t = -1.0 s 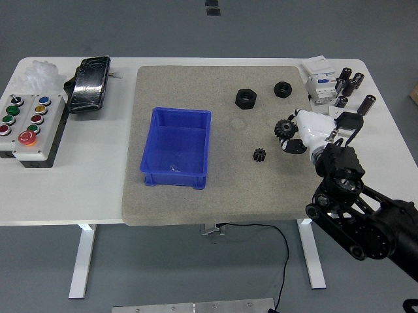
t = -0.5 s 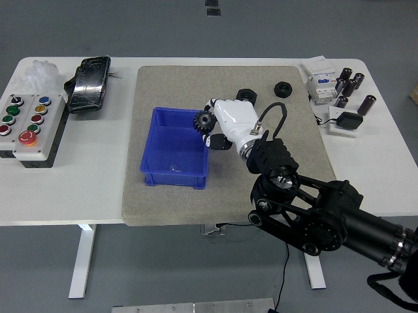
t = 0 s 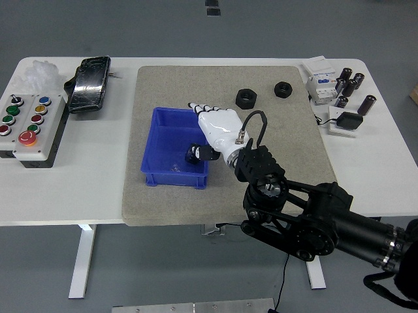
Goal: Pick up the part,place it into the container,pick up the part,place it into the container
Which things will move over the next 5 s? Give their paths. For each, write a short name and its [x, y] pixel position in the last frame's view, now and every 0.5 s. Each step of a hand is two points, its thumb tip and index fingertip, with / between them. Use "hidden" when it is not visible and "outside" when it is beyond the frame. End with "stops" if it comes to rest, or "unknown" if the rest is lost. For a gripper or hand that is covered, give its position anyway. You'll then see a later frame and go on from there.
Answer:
small black gear: hidden [259, 155] hidden [259, 155] [260, 155] [262, 156] [262, 159] hidden [262, 159] [255, 152] [218, 128]
white and black robot hand: [193, 150]/[189, 105] [234, 147]/[238, 115] [235, 161]/[244, 130] [242, 162]/[250, 140] [254, 156]/[256, 147] [256, 154]/[257, 146] [250, 153]/[249, 137] [243, 170]/[249, 129] [252, 170]/[257, 145] [254, 159]/[252, 147] [219, 138]/[216, 119]

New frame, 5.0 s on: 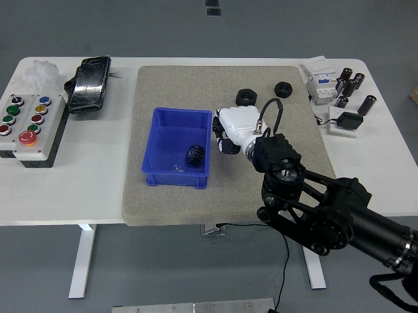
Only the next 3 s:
large black gear: [195, 155] hidden [185, 154] stops
small black gear: [218, 128] [176, 143] [170, 166] stops
white and black robot hand: [219, 138]/[216, 119] [180, 156]/[171, 134] [167, 142]/[177, 85] [250, 118]/[271, 94] [323, 133]/[323, 120] [347, 135]/[326, 120] [358, 132]/[340, 120]

